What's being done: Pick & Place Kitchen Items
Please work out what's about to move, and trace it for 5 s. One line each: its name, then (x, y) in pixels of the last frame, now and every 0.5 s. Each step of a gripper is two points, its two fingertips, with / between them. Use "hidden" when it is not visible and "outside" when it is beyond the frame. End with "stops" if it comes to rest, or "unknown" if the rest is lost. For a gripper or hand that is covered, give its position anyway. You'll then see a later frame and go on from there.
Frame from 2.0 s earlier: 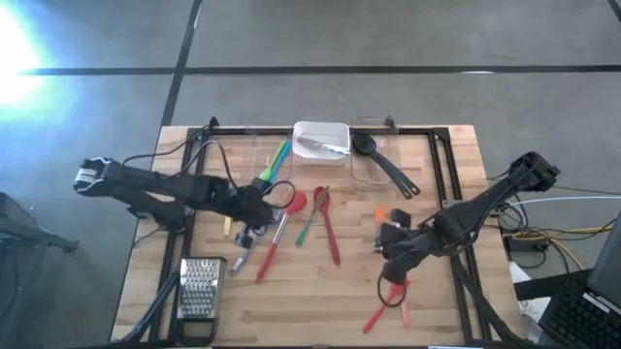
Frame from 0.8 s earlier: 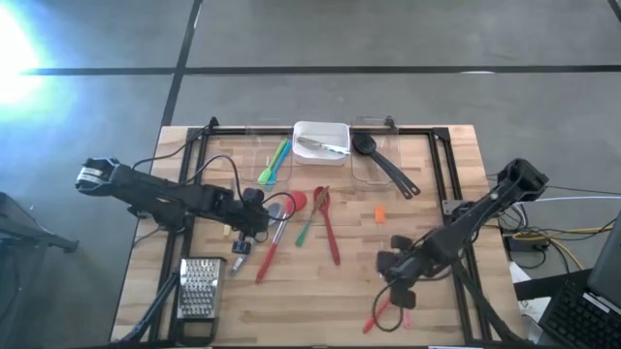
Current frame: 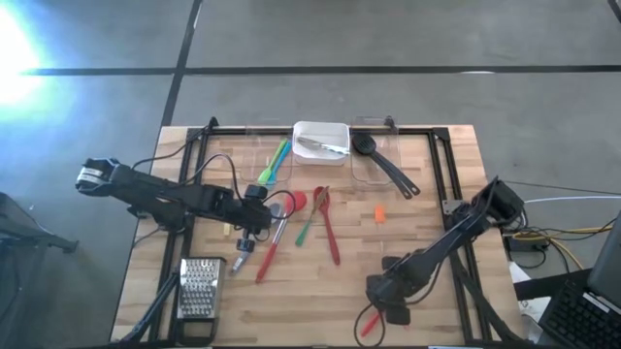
red silicone spatula: (386, 305) (385, 312) (388, 313) (389, 306) (377, 292) (364, 264) (350, 235) (346, 217) (343, 212) (343, 212) (326, 188)
robot's left gripper: (271, 223)/(270, 226) (273, 222)/(272, 225) (274, 218)/(273, 220) (274, 218)/(273, 220) (274, 218)/(273, 220) (278, 218)/(278, 220) (299, 212)/(299, 215) (316, 201)/(316, 213) (337, 199)/(336, 214) (352, 201)/(351, 210) (339, 191)/(339, 192)
robot's right gripper: (393, 305)/(392, 296) (397, 313)/(395, 304) (400, 312)/(397, 303) (397, 300)/(396, 296) (390, 291)/(389, 290) (368, 247)/(368, 247) (347, 233)/(348, 232) (344, 217)/(344, 217) stops

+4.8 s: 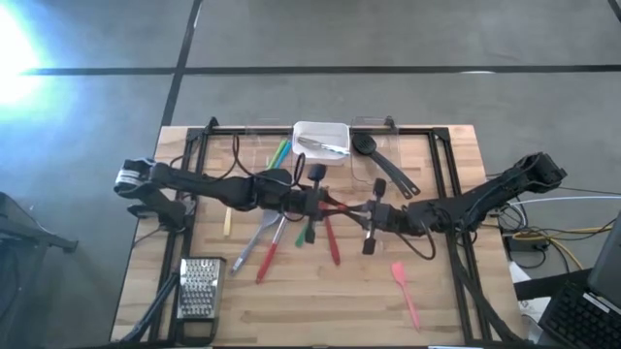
red silicone spatula: (343, 210) (301, 155) (278, 127) (273, 137) (271, 148) (269, 156) stops
robot's left gripper: (349, 204)/(349, 206) (311, 154)/(311, 155) (281, 121)/(282, 122) (279, 136)/(280, 136) (275, 153)/(275, 154) (274, 156)/(274, 156) (275, 154)/(277, 155) (270, 150)/(274, 153) (268, 134)/(273, 139) (268, 136)/(272, 143) (276, 179)/(278, 189)

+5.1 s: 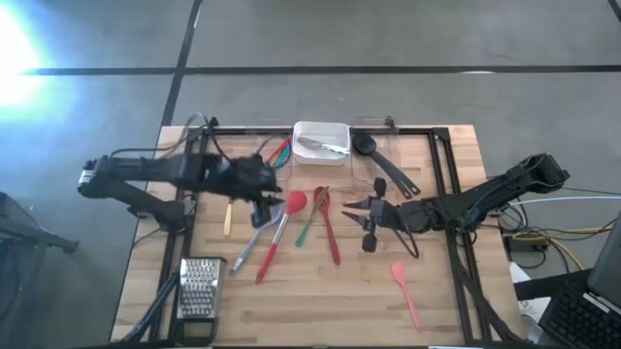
red spoon with metal shaft: (280, 233) (280, 233) (280, 233) (280, 232) (278, 229) (277, 220) (281, 206) (294, 194) (309, 194) (322, 190) (332, 183)
robot's left gripper: (280, 188)/(282, 198) (280, 208)/(284, 215) (281, 208)/(286, 215) (282, 211)/(290, 221) (289, 215)/(296, 223) (292, 216)/(294, 218) (302, 202)/(302, 205) (311, 204)/(310, 207) (321, 200)/(321, 204) (340, 207)/(339, 210) (340, 207)/(339, 211)
robot's right gripper: (341, 212)/(343, 206) (341, 211)/(342, 206) (341, 210)/(342, 205) (341, 210)/(342, 205) (341, 210)/(342, 205) (341, 210)/(342, 206) (341, 210)/(342, 205) (327, 219)/(328, 212) (321, 217)/(323, 205) (315, 219)/(317, 207) (316, 213)/(317, 210)

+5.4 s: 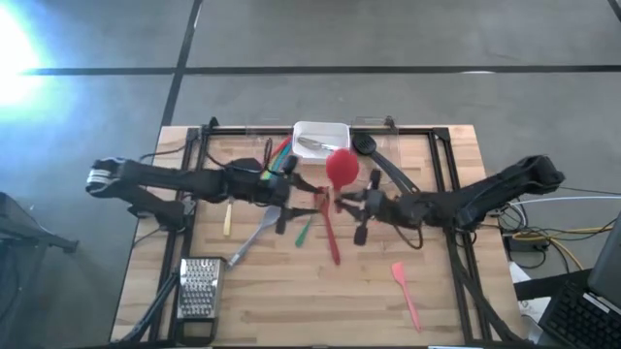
red spoon with metal shaft: (341, 177) (376, 139) (393, 133) (390, 142) (392, 154) (399, 165) (392, 159) (387, 160) (384, 161) (381, 160) (378, 159)
robot's left gripper: (324, 192)/(321, 210) (288, 162)/(294, 178) (288, 162)/(294, 179) (288, 163)/(294, 180) stops
robot's right gripper: (333, 199)/(334, 196) (384, 155)/(386, 153) (406, 150)/(408, 148) (398, 155)/(400, 153) (396, 164)/(398, 162) (410, 179)/(412, 178) (401, 169)/(403, 167) (392, 168)/(394, 167) (390, 172)/(394, 169) (385, 169)/(390, 165) (380, 156)/(383, 153)

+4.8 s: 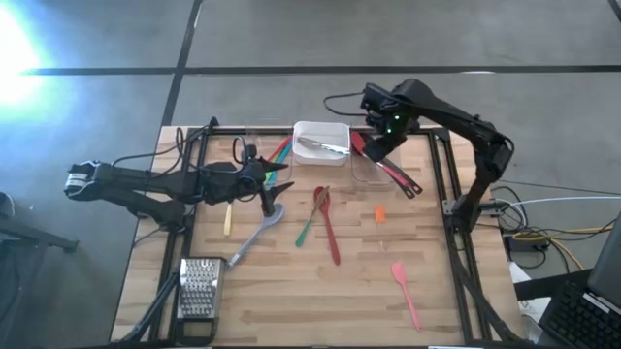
green-handled knife: (312, 216) (312, 216) (312, 216) (313, 217) (313, 217) (312, 217) (308, 215) (311, 211) (315, 186) (308, 179) (310, 180)
robot's left gripper: (288, 165)/(293, 181) (282, 173)/(288, 188) (289, 186)/(296, 199) (304, 195)/(312, 207) (304, 202)/(313, 213) (307, 207)/(315, 217) (309, 210)/(313, 215) (316, 209)/(317, 211) (318, 183)/(319, 185) (312, 174)/(312, 177) (311, 173)/(311, 176)
robot's right gripper: (382, 157)/(386, 154) (372, 167)/(373, 164) (367, 181)/(368, 177) (366, 181)/(367, 177) (365, 179)/(366, 176) (365, 179)/(366, 176) (365, 179)/(366, 175) (365, 179)/(366, 176) (357, 189)/(358, 186) (324, 191)/(326, 188) (316, 191)/(320, 184)

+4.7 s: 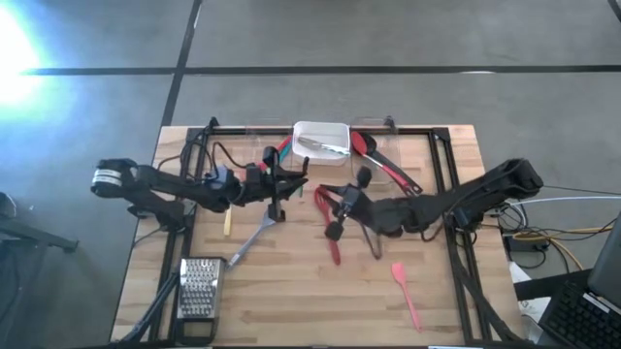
green-handled knife: (304, 178) (314, 181) (323, 183) (325, 184) (349, 145) (344, 136) (338, 131) (329, 139) (326, 142) stops
robot's left gripper: (307, 173)/(308, 176) (318, 176)/(318, 179) (329, 179)/(329, 183) (330, 181)/(330, 186) (314, 173)/(317, 188) (292, 165)/(297, 178) (284, 160)/(289, 173) stops
robot's right gripper: (318, 190)/(320, 186) (315, 190)/(321, 181) (316, 188)/(319, 183) (319, 183)/(319, 182) (350, 151)/(350, 150) (352, 137)/(353, 136) (347, 141)/(347, 140) (345, 148)/(345, 147) stops

